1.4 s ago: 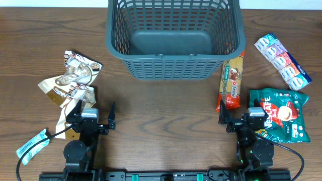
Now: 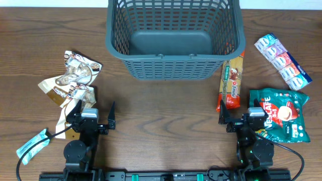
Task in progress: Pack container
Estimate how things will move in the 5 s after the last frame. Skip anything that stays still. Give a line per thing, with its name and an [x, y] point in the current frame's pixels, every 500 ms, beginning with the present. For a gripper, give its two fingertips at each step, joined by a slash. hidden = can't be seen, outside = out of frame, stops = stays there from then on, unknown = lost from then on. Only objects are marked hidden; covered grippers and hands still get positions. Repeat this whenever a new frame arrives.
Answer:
right gripper: [221, 100]/[256, 100] [221, 100]/[256, 100] [221, 100]/[256, 100] [221, 100]/[256, 100] [221, 100]/[256, 100] [221, 100]/[256, 100] [221, 100]/[256, 100] [221, 100]/[256, 100] [221, 100]/[256, 100] [222, 101]/[256, 101] [233, 93]/[268, 97]

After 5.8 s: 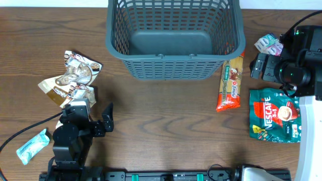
orange spaghetti packet: [231, 78] [231, 78] [231, 78] [231, 78] [229, 78] [230, 75] [244, 66] [265, 43] [238, 21] [173, 17] [168, 38]
right gripper: [252, 65]/[289, 71] [235, 79]/[267, 82] [226, 77]/[253, 79] [217, 74]/[243, 77] [222, 74]/[235, 76] [226, 72]/[236, 74] [238, 67]/[248, 70] [258, 49]/[270, 53] [236, 28]/[248, 26] [179, 26]/[186, 15] [180, 40]/[189, 29]

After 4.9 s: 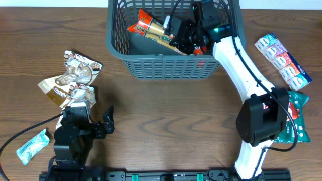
orange spaghetti packet: [169, 36] [166, 48] [165, 52] stops
green Nescafe bag: [279, 115] [279, 115] [279, 115] [279, 115] [279, 115] [279, 115] [279, 113] [279, 106] [275, 101] [269, 98] [250, 63]
multicolour tissue multipack: [283, 62] [283, 62] [283, 62] [283, 62] [283, 62] [283, 62] [283, 62] [283, 60] [281, 57] [278, 54] [271, 47]
right gripper: [173, 44]/[179, 33] [207, 22]/[227, 13] [247, 47]/[275, 47] [270, 88]/[299, 95] [270, 98]/[295, 105] [279, 103]/[298, 111] [282, 106]/[294, 113] [285, 101]/[290, 106] [282, 95]/[285, 101] [277, 91]/[279, 97] [267, 56]/[269, 63]

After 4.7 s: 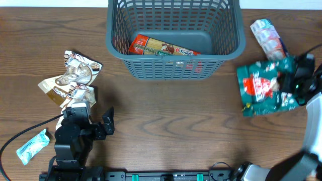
green Nescafe bag: [269, 86] [238, 47] [206, 8] [174, 29] [176, 34] [179, 39] [181, 43] stops
right gripper: [279, 79]/[280, 86] [259, 40]/[261, 47] [238, 1]/[242, 7] [177, 18]/[180, 22] [223, 16]/[234, 19] [268, 14]/[288, 16] [294, 21]/[319, 22] [287, 38]/[312, 39] [268, 43]/[292, 43] [253, 46]/[276, 46] [257, 44]/[276, 44]

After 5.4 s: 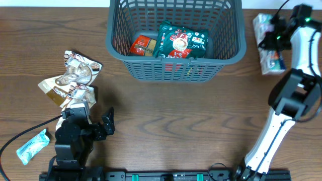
multicolour tissue multipack: [269, 44] [251, 21] [184, 21] [178, 42] [170, 61] stops
left gripper: [75, 107]/[113, 108] [75, 107]/[113, 108] [75, 107]/[113, 108] [75, 107]/[113, 108] [75, 107]/[113, 108] [63, 107]/[100, 107] [55, 96]/[91, 96] [53, 90]/[89, 90] [56, 105]/[90, 106] [59, 115]/[91, 115] [64, 101]/[94, 101]
right gripper: [261, 42]/[277, 42] [243, 21]/[258, 15] [181, 25]/[191, 9] [175, 51]/[183, 32] [182, 31]/[190, 10] [279, 33]/[307, 37] [271, 53]/[298, 60] [248, 63]/[274, 70] [247, 64]/[273, 71] stops

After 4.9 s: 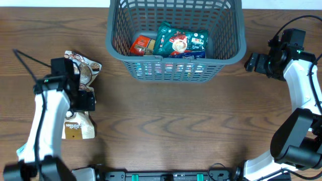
beige and brown pouch: [77, 111] [77, 111] [74, 112] [74, 100] [92, 58] [125, 29] [145, 41] [152, 46] stops
left gripper: [63, 101]/[94, 101] [68, 105]/[98, 105] [70, 108]/[85, 109] [72, 96]/[83, 96] [86, 56]/[98, 57] [118, 30]/[129, 33] [144, 41]/[152, 47] [138, 31]/[151, 45] [47, 40]/[79, 47] [49, 46]/[72, 53] [63, 54]/[81, 63]

